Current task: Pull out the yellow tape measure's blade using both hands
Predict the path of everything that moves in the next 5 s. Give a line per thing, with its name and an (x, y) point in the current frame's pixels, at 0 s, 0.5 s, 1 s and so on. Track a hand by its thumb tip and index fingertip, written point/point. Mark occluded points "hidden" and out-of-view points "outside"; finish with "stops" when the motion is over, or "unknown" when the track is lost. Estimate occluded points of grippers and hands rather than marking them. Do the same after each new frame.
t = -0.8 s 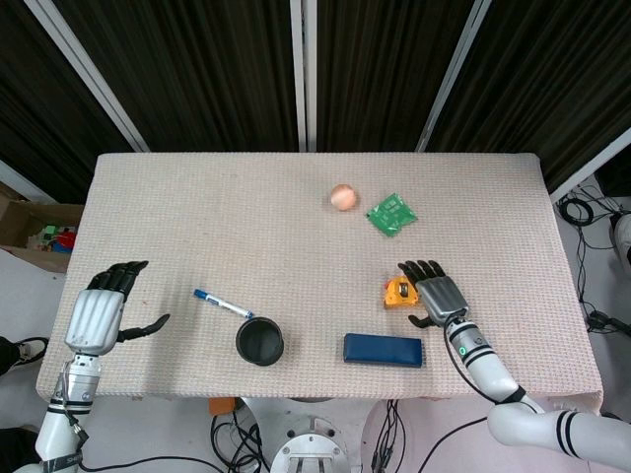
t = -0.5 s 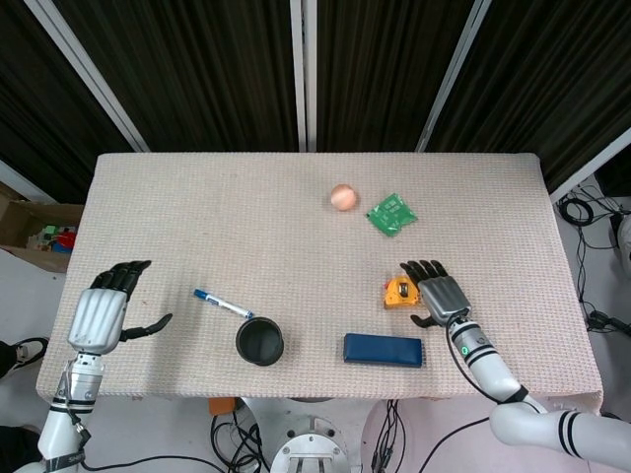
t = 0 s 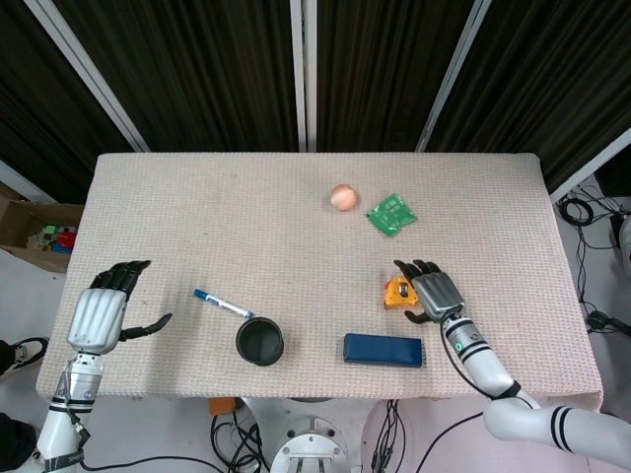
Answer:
yellow tape measure: (401, 293) (400, 294) (396, 282) (383, 266) (332, 236) (296, 231) (289, 234) stops
left robot hand: (172, 314)/(151, 261) (174, 313)/(153, 260) (175, 312)/(155, 259) (182, 306)/(163, 251) (215, 272)/(204, 218) (270, 249)/(266, 213) (287, 245)/(286, 219) (283, 240)/(285, 222) (280, 234)/(284, 225) (279, 228)/(282, 221) (273, 223)/(273, 217)
right robot hand: (405, 312)/(394, 261) (403, 307)/(395, 274) (398, 296)/(394, 262) (385, 282)/(385, 246) (331, 253)/(337, 218) (296, 249)/(301, 212) (289, 252)/(294, 216) stops

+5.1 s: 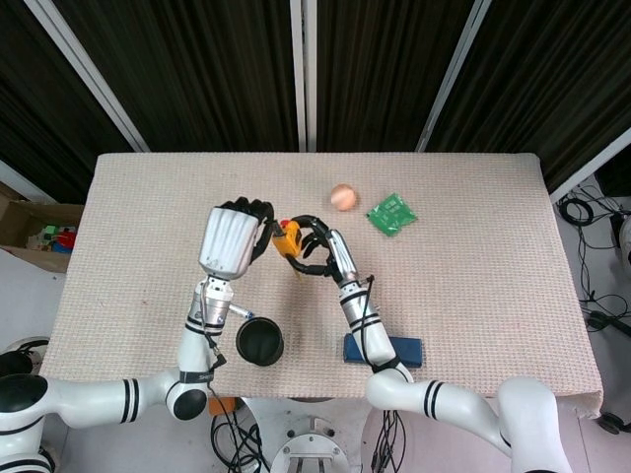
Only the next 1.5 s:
yellow tape measure: (287, 238) (302, 237) (314, 237) (319, 237)
left robot hand: (271, 222)/(271, 216) (206, 198)/(205, 193) (147, 181)/(145, 176) (116, 176)/(114, 170)
right robot hand: (288, 255)/(292, 220) (305, 255)/(310, 220) (319, 254)/(324, 222) (324, 254)/(330, 223)

